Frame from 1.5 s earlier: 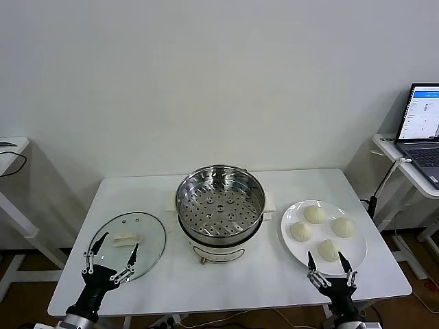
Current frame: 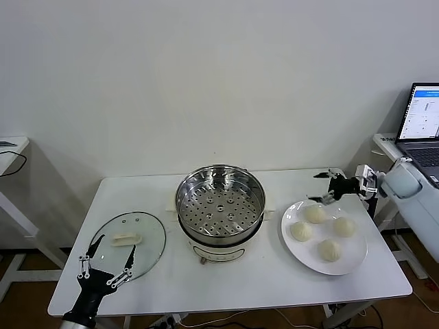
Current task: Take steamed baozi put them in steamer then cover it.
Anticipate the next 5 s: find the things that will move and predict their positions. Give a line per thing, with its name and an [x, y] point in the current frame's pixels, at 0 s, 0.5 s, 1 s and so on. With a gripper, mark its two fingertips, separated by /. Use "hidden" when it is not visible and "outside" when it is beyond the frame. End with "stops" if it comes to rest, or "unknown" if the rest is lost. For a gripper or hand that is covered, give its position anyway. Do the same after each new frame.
white steamed baozi: [315, 214] [315, 214] [314, 214] [314, 214] [308, 197] [262, 172] [225, 179] [216, 191] stops
robot's right gripper: [319, 188]/[317, 210] [324, 198]/[329, 220] [317, 205]/[324, 226] [314, 206]/[320, 223] [302, 183]/[311, 200] [242, 161]/[259, 172] [212, 181]/[232, 185] [207, 190]/[227, 193] [208, 184]/[233, 189] [254, 170]/[276, 186] [301, 202]/[314, 224]

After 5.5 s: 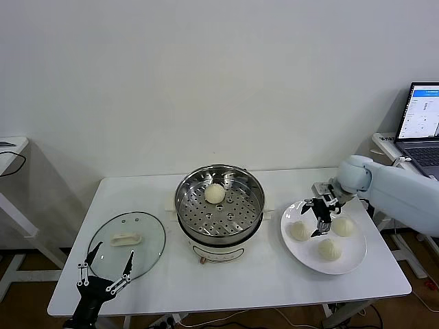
white steamed baozi: [300, 231] [300, 231] [299, 226] [290, 208] [253, 208] [216, 207] [200, 209] [198, 212] stops
robot's right gripper: [304, 215]/[312, 238] [300, 221]/[306, 241] [299, 220]/[304, 236] [285, 185]/[292, 201] [236, 184]/[245, 200] [204, 197]/[212, 214] [196, 206]/[203, 223] [197, 196]/[208, 219] [258, 172]/[271, 196] [316, 208]/[330, 231] [326, 232]/[339, 255]

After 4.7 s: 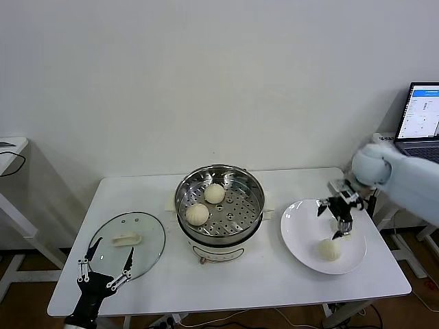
white steamed baozi: [330, 249] [329, 249] [329, 249] [327, 242] [293, 191] [242, 188] [234, 208] [229, 222] [227, 226] stops
robot's left gripper: [100, 237]/[133, 247] [97, 239]/[131, 248] [91, 237]/[125, 246] stops
robot's right gripper: [322, 221]/[336, 244] [327, 234]/[339, 258] [325, 239]/[336, 261] [321, 230]/[329, 247] [279, 180]/[294, 195] [230, 192]/[252, 197] [220, 216]/[242, 213] [221, 229]/[242, 223] [215, 232]/[241, 225] [221, 209]/[249, 207] [289, 165]/[308, 185]

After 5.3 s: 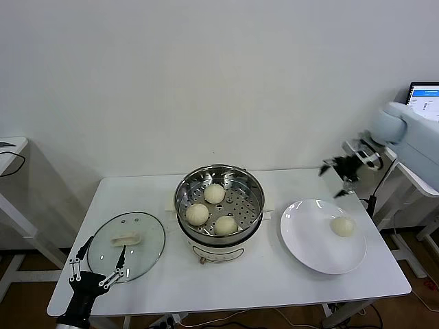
white steamed baozi: [343, 226] [343, 226] [343, 226] [342, 225] [340, 212] [297, 179] [262, 188] [241, 197] [240, 202] stops
robot's left gripper: [92, 236]/[126, 245] [90, 238]/[124, 247] [88, 238]/[122, 247] [88, 237]/[122, 246] [87, 235]/[121, 244] [87, 232]/[122, 241] [84, 231]/[120, 239] [82, 231]/[118, 239] [83, 231]/[118, 239] [80, 230]/[116, 238] [82, 226]/[117, 235]
robot's right gripper: [327, 180]/[340, 202] [346, 206]/[355, 228] [344, 214]/[352, 236] [341, 216]/[347, 234] [336, 202]/[342, 219] [290, 172]/[300, 190] [250, 179]/[261, 197] [237, 191]/[247, 207] [236, 195]/[247, 210] [234, 194]/[247, 214] [231, 181]/[244, 204]

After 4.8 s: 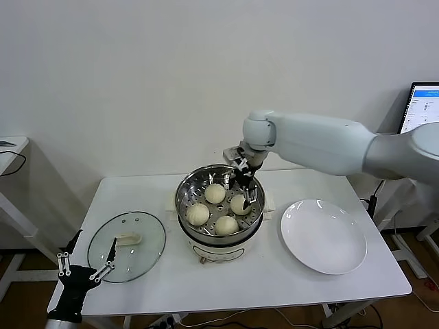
glass lid with cream handle: [127, 247] [127, 247] [127, 247] [127, 247] [127, 247] [127, 247] [126, 246] [126, 245] [124, 244] [113, 226] [107, 201]
robot's left gripper: [80, 229]/[116, 237] [83, 219]/[119, 228] [86, 211]/[121, 222] [103, 224]/[127, 239] [115, 231]/[130, 246] [114, 224]/[127, 238] [114, 220]/[126, 234] [116, 219]/[126, 231] [121, 224]/[124, 228] [104, 217]/[106, 219] [93, 174]/[95, 177]
robot's right gripper: [233, 188]/[246, 209] [230, 153]/[233, 180] [281, 122]/[259, 140] [328, 158]/[301, 164] [341, 185]/[315, 185] [342, 193]/[315, 193] [342, 196]/[315, 195] [343, 195]/[316, 194] [344, 192]/[317, 191] [341, 192]/[314, 192] [345, 191]/[317, 190]

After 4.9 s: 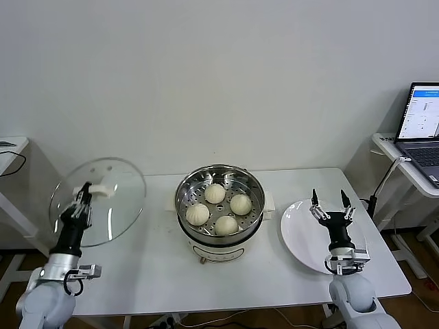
glass lid with cream handle: [98, 202] [144, 197] [190, 193] [212, 193] [218, 196] [220, 199] stops
robot's left gripper: [88, 184]/[91, 186] [142, 159]/[144, 161] [189, 162]/[191, 164] [209, 169]/[210, 172] [216, 172]/[216, 175] [221, 174]/[221, 177] [221, 175]/[221, 178] [220, 176]/[220, 179] [219, 177]/[220, 180] [218, 173]/[218, 184] [216, 173]/[219, 193]
robot's right gripper: [343, 192]/[316, 191] [350, 191]/[322, 189] [357, 193]/[329, 190] [360, 195]/[332, 192] [361, 196]/[333, 192] [359, 196]/[331, 193] [359, 195]/[331, 192] [356, 195]/[328, 193] [356, 195]/[328, 192] [354, 196]/[327, 194] [353, 196]/[325, 193]

